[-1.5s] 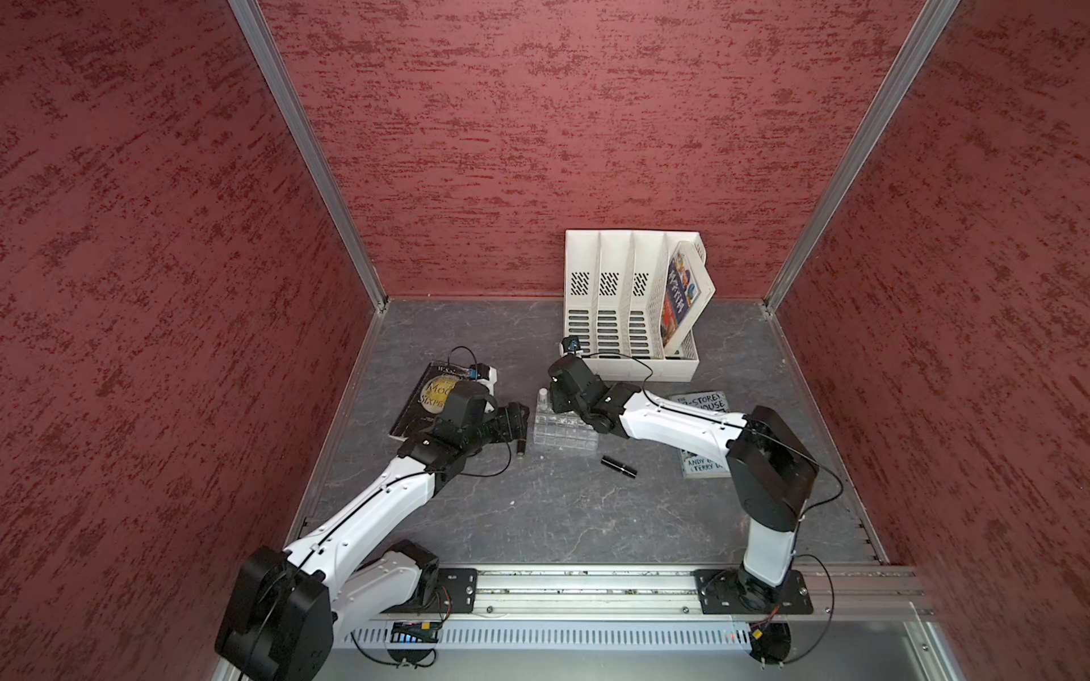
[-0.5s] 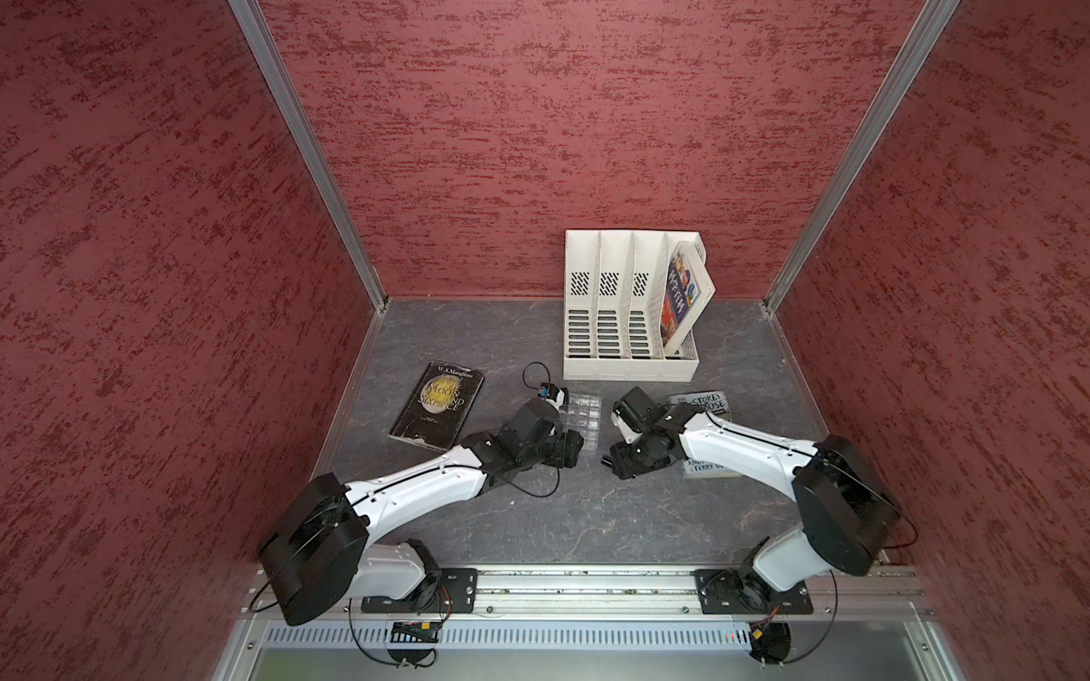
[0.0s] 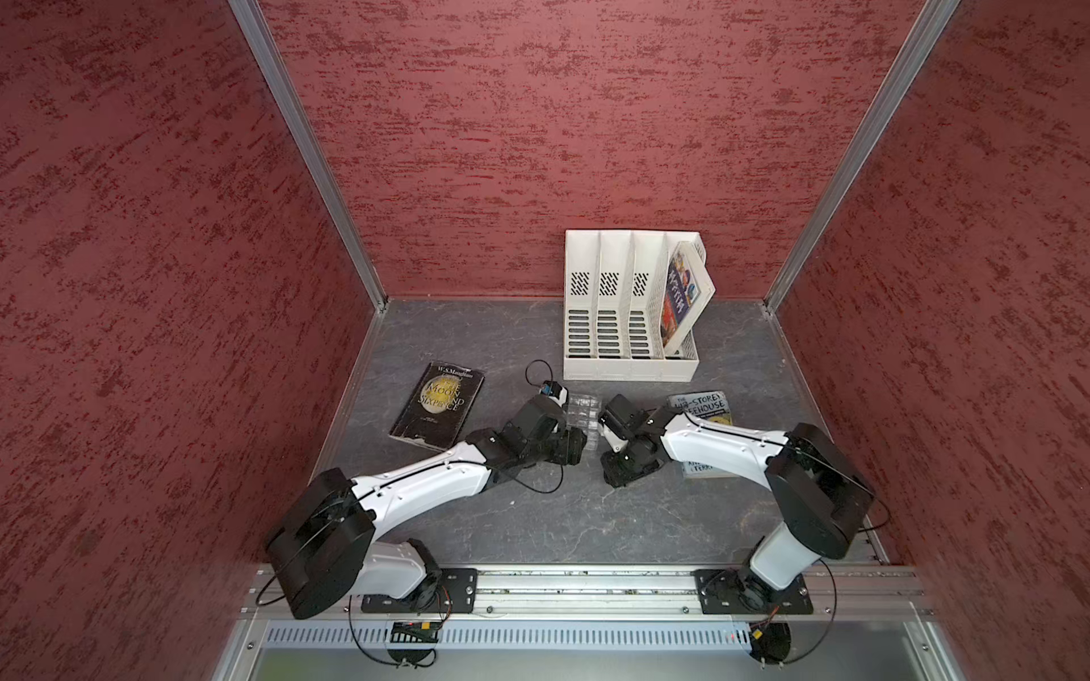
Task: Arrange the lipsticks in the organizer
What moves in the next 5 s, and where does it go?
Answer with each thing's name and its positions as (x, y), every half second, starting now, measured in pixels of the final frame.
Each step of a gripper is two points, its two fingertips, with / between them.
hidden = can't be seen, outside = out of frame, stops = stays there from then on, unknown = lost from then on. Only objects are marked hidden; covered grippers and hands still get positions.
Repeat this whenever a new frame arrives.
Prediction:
black lipstick with silver band: hidden hidden hidden hidden (608, 453) (602, 447) (590, 441) (581, 439) (578, 426) (577, 405) (594, 403)
robot's left gripper: (554, 434)/(585, 440) (554, 433)/(585, 439) (554, 432)/(585, 437) (552, 432)/(582, 435) (558, 438)/(583, 439) (584, 443)/(605, 447) (577, 429)/(595, 432) (585, 438)/(596, 439) (585, 436)/(590, 435) (567, 396)/(572, 394) (591, 395)/(595, 396)
robot's right gripper: (606, 481)/(624, 474) (609, 484)/(624, 478) (604, 478)/(620, 472) (603, 476)/(611, 473) (603, 463)/(609, 459) (598, 454)/(604, 448) (592, 453)/(598, 447) (588, 457)/(594, 450) (583, 454)/(597, 438) (611, 405)/(629, 413) (609, 402)/(617, 417)

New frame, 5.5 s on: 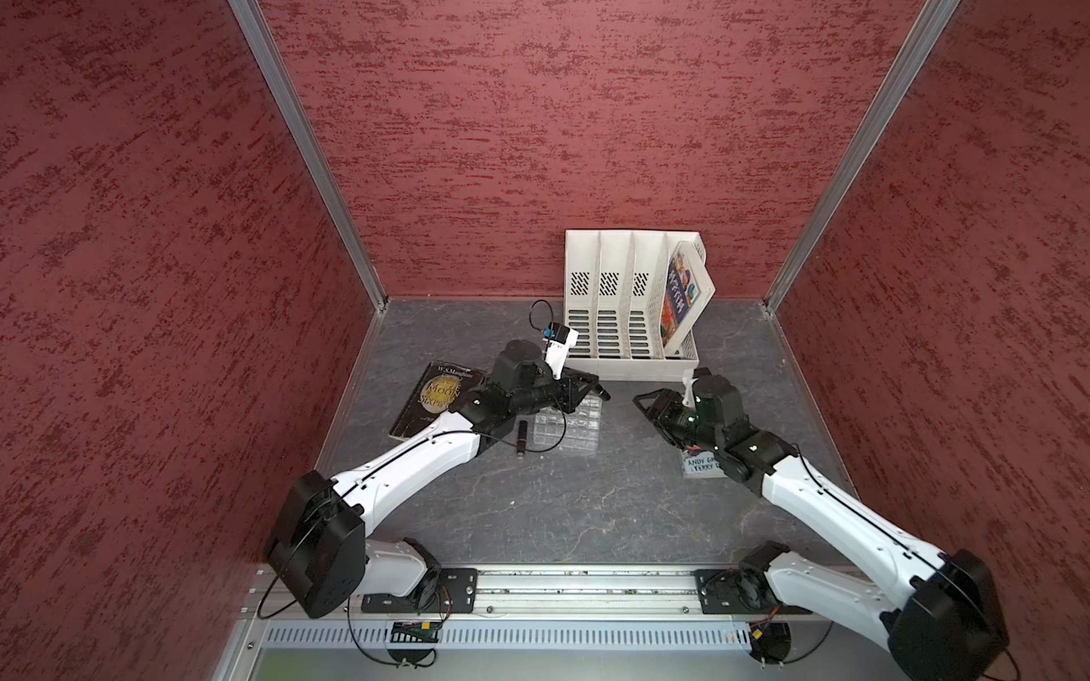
black lipstick with silver band: (596, 388) hidden hidden hidden hidden hidden (574, 395) stops
robot's left gripper: (591, 377)/(597, 380) (587, 383)/(593, 389) (581, 377)/(587, 382) (577, 381)/(582, 387) (573, 382)/(578, 388) (565, 378)/(581, 393) (515, 389)/(541, 395) (512, 446)/(534, 444) stops

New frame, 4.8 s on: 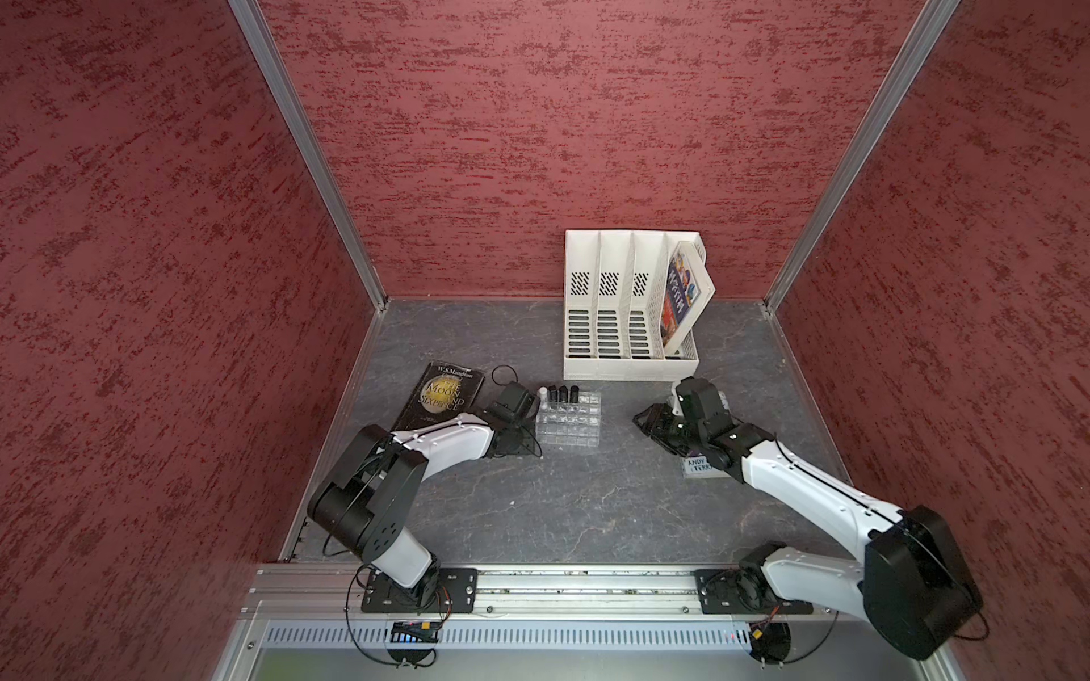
slim black lipstick: hidden hidden (560, 403) (588, 413) (599, 412) (598, 403) hidden hidden hidden (582, 393) (582, 393)
robot's left gripper: (516, 442)/(528, 442) (518, 446)/(526, 447) (555, 414)/(563, 416) (594, 425)/(600, 430) (599, 425)/(605, 431) (576, 411)/(600, 427) (493, 411)/(521, 408) (496, 413)/(524, 410) (498, 413)/(524, 409) (482, 410)/(511, 406) (433, 393)/(472, 385)
robot's right gripper: (635, 419)/(648, 429) (632, 421)/(645, 431) (598, 399)/(611, 406) (599, 406)/(612, 410) (599, 410)/(610, 413) (602, 398)/(608, 400) (583, 387)/(591, 386) (581, 377)/(589, 376) (580, 380)/(590, 378) (599, 373)/(620, 374) (684, 365)/(724, 377)

